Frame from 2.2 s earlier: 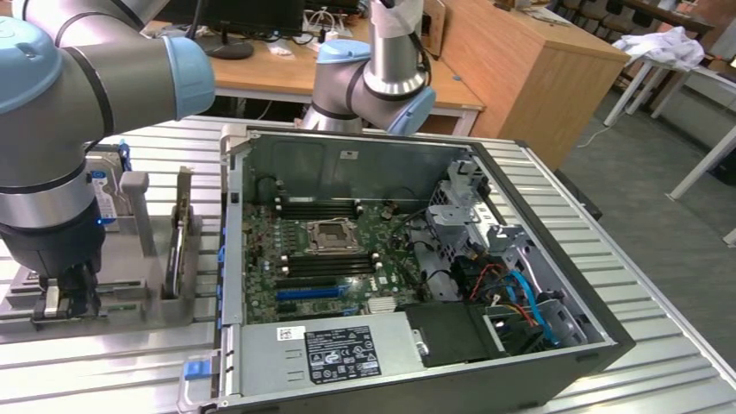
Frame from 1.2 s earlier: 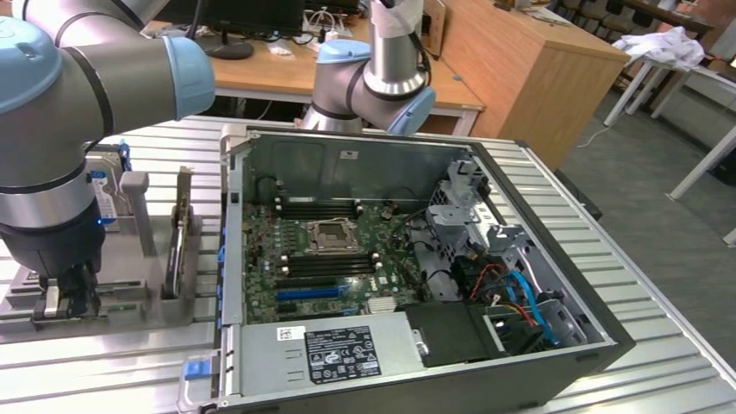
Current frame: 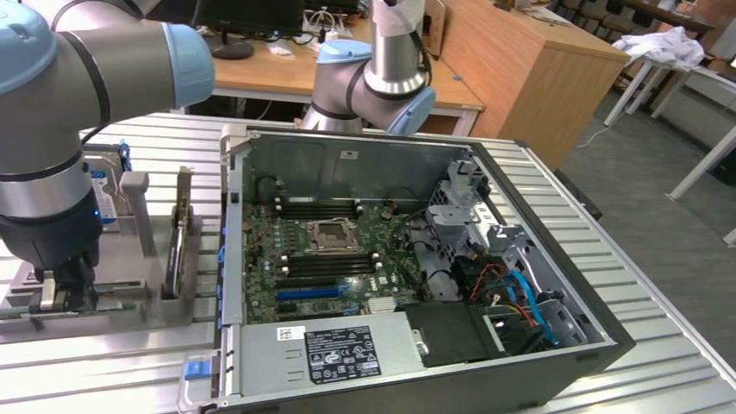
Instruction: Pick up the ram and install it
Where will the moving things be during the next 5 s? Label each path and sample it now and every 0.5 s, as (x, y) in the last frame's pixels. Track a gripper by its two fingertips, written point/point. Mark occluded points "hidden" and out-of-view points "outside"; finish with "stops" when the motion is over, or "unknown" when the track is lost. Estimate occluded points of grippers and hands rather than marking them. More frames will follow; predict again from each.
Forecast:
green RAM stick: (64, 310) (62, 308) (60, 304) (58, 299) (56, 294) (53, 288) (50, 280) (47, 273) (44, 264) (40, 255) (37, 248)
black robot gripper: (81, 309)/(82, 304) (79, 306)/(80, 300) (77, 302)/(79, 296) (75, 297)/(77, 291) (74, 292)/(75, 286) (71, 286)/(72, 280) (68, 278)/(69, 272) (64, 270)/(66, 265) (61, 261)/(62, 256) (57, 253)/(58, 247) (54, 246)/(55, 240)

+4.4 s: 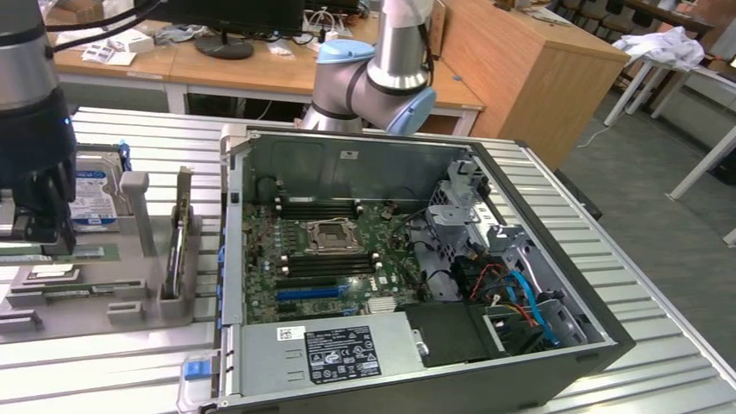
green RAM stick: (40, 256) (37, 249) (34, 243) (31, 234) (28, 226) (25, 219) (23, 213) (21, 207) (19, 201) (17, 195) (15, 192)
black robot gripper: (57, 254)/(59, 248) (55, 247)/(56, 241) (51, 240)/(52, 235) (47, 233)/(48, 227) (43, 225)/(45, 219) (40, 218)/(41, 212) (37, 212)/(39, 206) (35, 206)/(37, 200) (33, 200)/(35, 194) (30, 194)/(33, 189) (28, 191)/(31, 185)

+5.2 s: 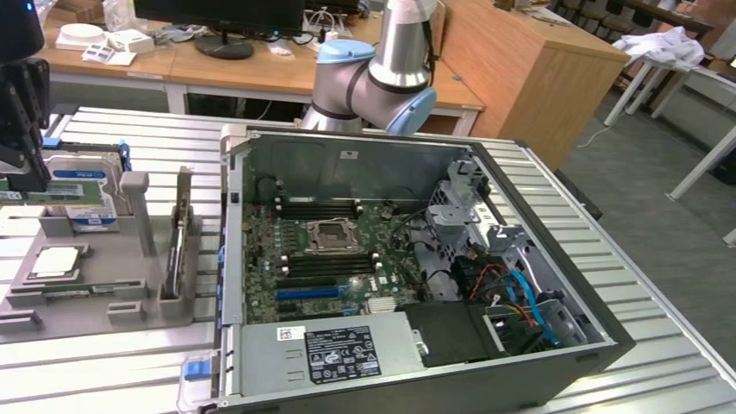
green RAM stick: (14, 191) (14, 191) (15, 191) (16, 191) (26, 191) (37, 192) (47, 192) (56, 192) (64, 193) (72, 193) (81, 193)
black robot gripper: (28, 190)/(30, 184) (28, 190)/(30, 184) (28, 190)/(31, 184) (30, 190)/(32, 184) (41, 190)/(43, 184) (52, 190)/(54, 184) (63, 190)/(65, 185) (73, 191)/(75, 185) (83, 191)/(86, 186) (93, 192)/(96, 186) (103, 192)/(106, 186)

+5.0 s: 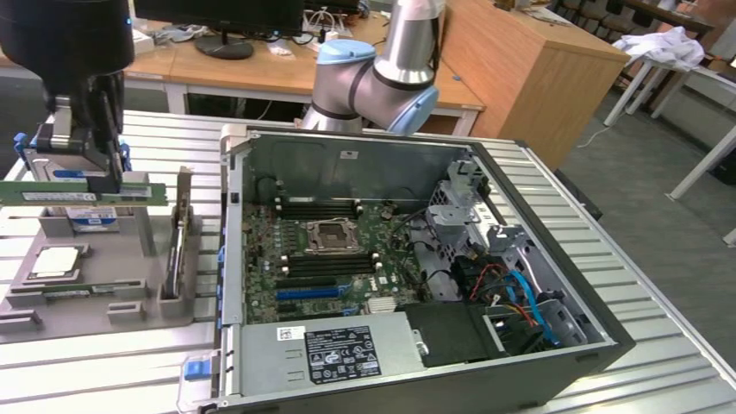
green RAM stick: (81, 193) (91, 194) (101, 194) (112, 195) (123, 195) (136, 195) (149, 196) (160, 197) (169, 197) (179, 197) (189, 198)
black robot gripper: (103, 192)/(106, 186) (114, 192)/(117, 186) (125, 192)/(127, 186) (136, 193)/(138, 187) (148, 193)/(150, 187) (160, 193)/(162, 187) (172, 194)/(174, 188) (183, 194)/(184, 189) (192, 194)/(193, 189) (203, 195)/(204, 189) (213, 196)/(214, 190)

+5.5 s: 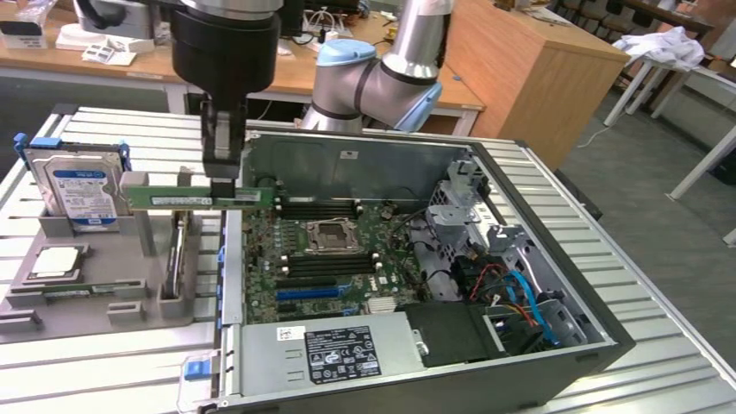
green RAM stick: (199, 198) (208, 198) (216, 199) (225, 200) (233, 200) (244, 201) (254, 201) (267, 202) (283, 202) (300, 203) (316, 204)
black robot gripper: (222, 197)/(223, 191) (231, 197)/(232, 191) (239, 197)/(240, 191) (248, 198)/(249, 192) (256, 198)/(258, 192) (267, 198)/(268, 193) (278, 199)/(278, 193) (291, 199)/(290, 193) (307, 200)/(306, 194) (323, 201)/(322, 195) (339, 201)/(338, 195)

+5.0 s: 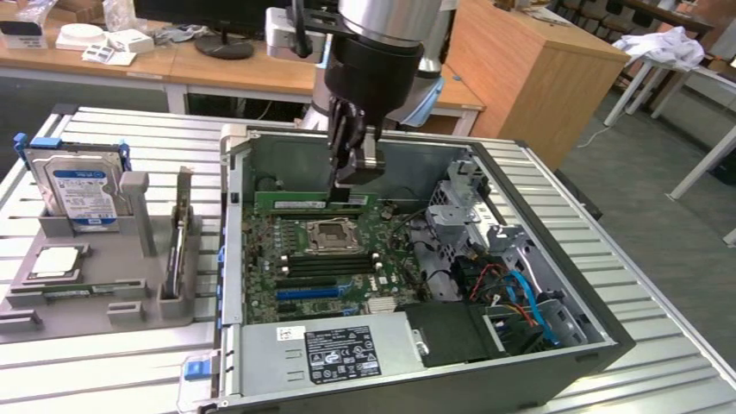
green RAM stick: (316, 204) (325, 204) (333, 204) (342, 204) (349, 204) (353, 204) (354, 204) (354, 204) (353, 199) (352, 195) (351, 191)
black robot gripper: (339, 201)/(338, 195) (348, 201)/(346, 195) (356, 201)/(355, 195) (365, 201)/(363, 195) (373, 201)/(371, 195) (376, 201)/(375, 195) (377, 201)/(376, 195) (377, 201)/(376, 195) (375, 197)/(374, 191) (373, 193)/(372, 187) (371, 189)/(370, 183)

